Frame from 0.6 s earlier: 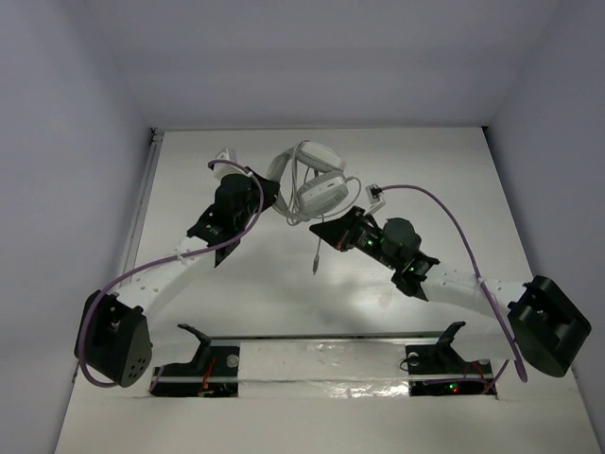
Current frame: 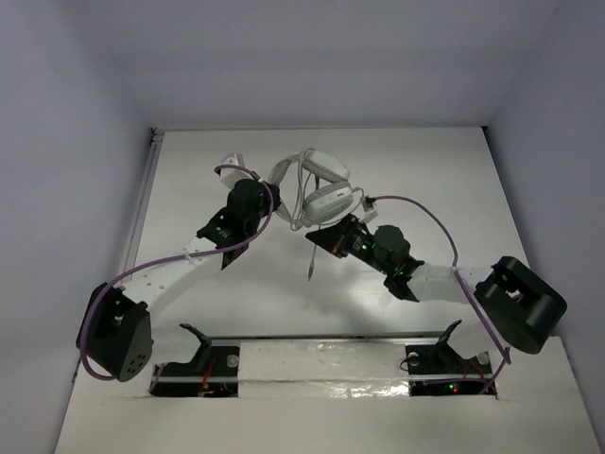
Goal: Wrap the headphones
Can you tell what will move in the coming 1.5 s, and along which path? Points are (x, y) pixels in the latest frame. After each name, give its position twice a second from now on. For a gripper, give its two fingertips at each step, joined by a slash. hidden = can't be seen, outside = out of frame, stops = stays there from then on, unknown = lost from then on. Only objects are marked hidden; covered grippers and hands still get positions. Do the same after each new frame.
white headphones with cable: (313, 188) (308, 197) (311, 210) (315, 206)
robot's left gripper: (271, 189)/(275, 187) (265, 209)/(268, 207) (272, 215)/(276, 213) (262, 200)/(292, 187)
robot's right gripper: (305, 236)/(305, 236) (308, 265)/(309, 266) (318, 257)/(320, 259) (346, 227)/(365, 232)

